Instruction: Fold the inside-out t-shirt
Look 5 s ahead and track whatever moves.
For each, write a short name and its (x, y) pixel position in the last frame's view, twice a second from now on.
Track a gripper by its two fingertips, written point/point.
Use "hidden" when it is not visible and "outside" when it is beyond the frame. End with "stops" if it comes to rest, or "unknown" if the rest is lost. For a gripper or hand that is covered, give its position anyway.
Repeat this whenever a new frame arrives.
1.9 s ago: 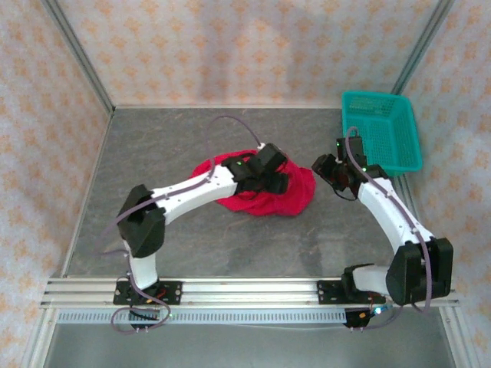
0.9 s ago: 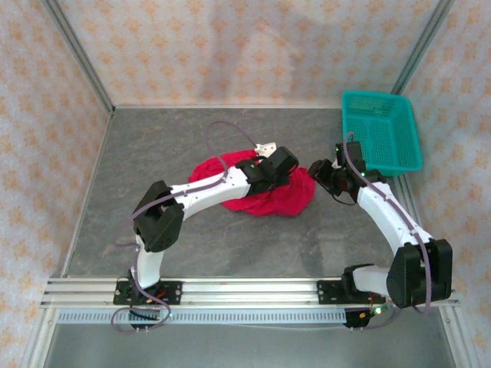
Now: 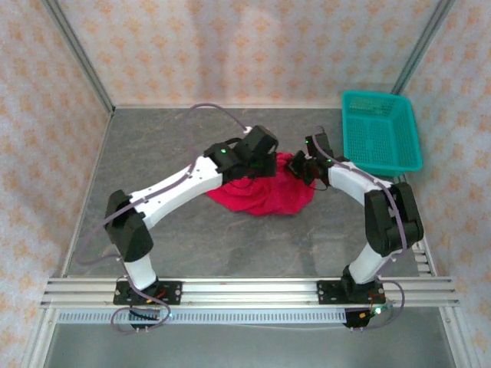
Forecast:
robot's left gripper: (269, 165)/(269, 165) (260, 170)/(260, 170) (271, 182)/(271, 182) (270, 181)/(270, 181) (267, 177)/(267, 177) (281, 155)/(281, 155) (275, 166)/(276, 166) (283, 165)/(283, 164) (283, 164)/(283, 164) (278, 155)/(278, 155) (275, 158)/(275, 158)
robot's right gripper: (289, 168)/(289, 168) (304, 179)/(306, 180) (297, 177)/(305, 181) (281, 183)/(294, 188) (294, 166)/(294, 166) (306, 150)/(306, 150) (318, 189)/(318, 189) (312, 177)/(324, 183) (303, 185)/(313, 189) (316, 159)/(316, 159) (333, 148)/(333, 148)

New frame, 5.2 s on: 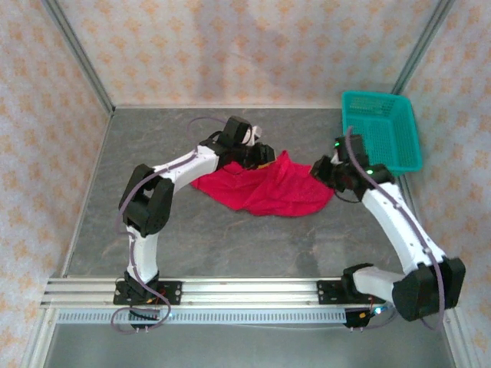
red t-shirt: (264, 183) (262, 184) (262, 184) (262, 184) (264, 182) (254, 142) (254, 150) (255, 171) (257, 192) stops
robot's left gripper: (270, 161)/(275, 159) (200, 171)/(212, 168) (187, 184)/(195, 181) (191, 182)/(200, 179) (195, 172)/(195, 172) (148, 102)/(148, 102) (147, 99)/(147, 98) (104, 79)/(105, 78) (165, 128)/(173, 122) (206, 184)/(219, 183) (224, 221)/(231, 220)
robot's right gripper: (314, 171)/(319, 173) (277, 187)/(296, 190) (274, 182)/(287, 185) (272, 183)/(285, 185) (278, 177)/(278, 177) (352, 108)/(352, 108) (348, 112)/(348, 112) (385, 95)/(385, 95) (308, 113)/(314, 116) (295, 161)/(312, 166) (303, 214)/(319, 220)

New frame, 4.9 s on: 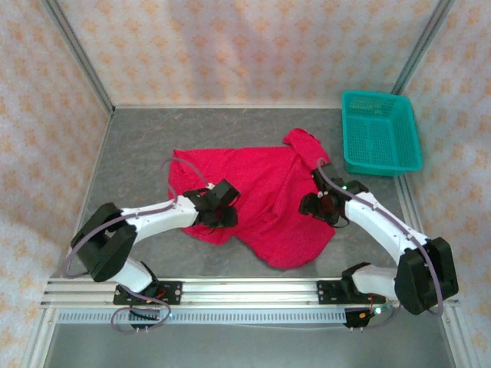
red t-shirt: (257, 196) (256, 189) (249, 184) (249, 184) (248, 183) (247, 180) (246, 176) stops
robot's left gripper: (221, 220)/(232, 219) (192, 174)/(192, 173) (149, 165)/(160, 162) (208, 197)/(221, 195) (190, 202)/(215, 194) (248, 206)/(263, 211) (258, 210)/(272, 215) (252, 185)/(252, 185) (253, 195)/(254, 195) (252, 198)/(253, 198) (259, 203)/(273, 205)
robot's right gripper: (305, 210)/(321, 216) (307, 197)/(307, 197) (304, 171)/(313, 174) (297, 216)/(313, 221) (294, 222)/(294, 222) (292, 191)/(292, 191) (292, 187)/(292, 187) (292, 177)/(295, 178) (289, 181)/(299, 184) (280, 194)/(290, 196) (288, 180)/(288, 180)

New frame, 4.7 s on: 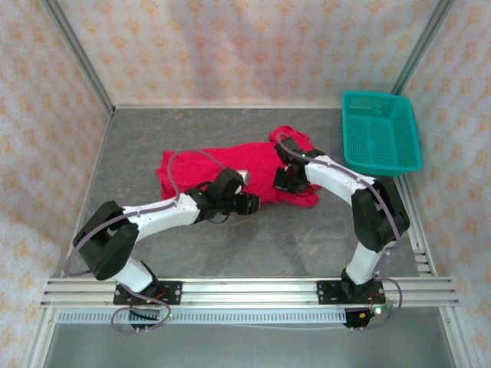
robot's left gripper: (247, 202)/(257, 203) (264, 196)/(279, 198) (266, 188)/(266, 188) (239, 169)/(240, 169) (242, 177)/(242, 177) (241, 175)/(241, 175) (237, 174)/(238, 174) (269, 181)/(270, 181) (269, 184)/(270, 184) (269, 185)/(269, 185) (264, 187)/(265, 187)
robot's right gripper: (284, 188)/(284, 188) (287, 181)/(287, 181) (290, 178)/(290, 178) (309, 168)/(309, 168) (292, 169)/(300, 171) (252, 205)/(270, 209) (279, 185)/(279, 185) (318, 170)/(319, 171) (305, 174)/(319, 179) (289, 166)/(301, 171) (296, 157)/(296, 157)

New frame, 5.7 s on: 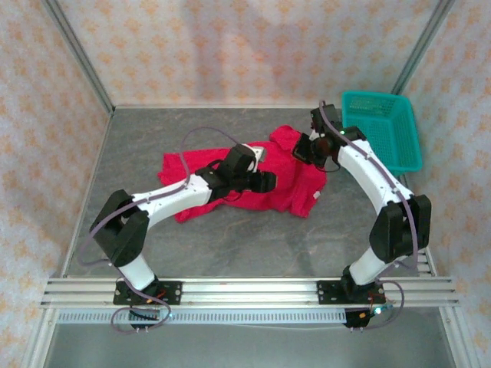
red t-shirt: (249, 174) (249, 174) (249, 174) (249, 173) (248, 176) (248, 177) (248, 178) (251, 177) (259, 175) (267, 173) (273, 172)
robot's left gripper: (261, 178)/(274, 181) (278, 192)/(294, 195) (281, 181)/(290, 182) (277, 171)/(277, 171) (270, 192)/(271, 192) (263, 206)/(271, 208) (191, 198)/(208, 194) (178, 219)/(194, 214) (185, 201)/(185, 201) (163, 170)/(163, 170) (156, 186)/(167, 181)
robot's right gripper: (296, 156)/(296, 156) (295, 155)/(295, 155) (294, 155)/(294, 155) (306, 160)/(306, 160) (301, 173)/(301, 173) (305, 222)/(318, 230) (306, 215)/(315, 220) (293, 219)/(303, 223) (300, 208)/(300, 208) (360, 164)/(360, 164) (356, 162)/(356, 162)

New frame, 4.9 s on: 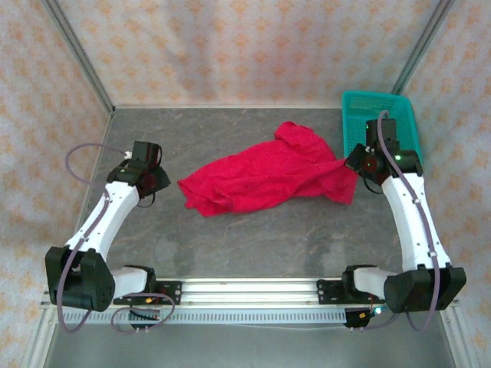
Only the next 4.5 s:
robot's left gripper: (150, 184)/(161, 179) (209, 195)/(227, 198) (230, 202)/(247, 212) (212, 188)/(213, 188) (187, 155)/(188, 154) (203, 154)/(204, 154) (193, 153)/(208, 153) (202, 166)/(213, 171) (198, 164)/(206, 169) (200, 163)/(200, 164)
robot's right gripper: (359, 164)/(359, 164) (346, 159)/(346, 159) (343, 158)/(343, 158) (343, 156)/(343, 156) (350, 146)/(350, 146) (319, 150)/(319, 150) stops

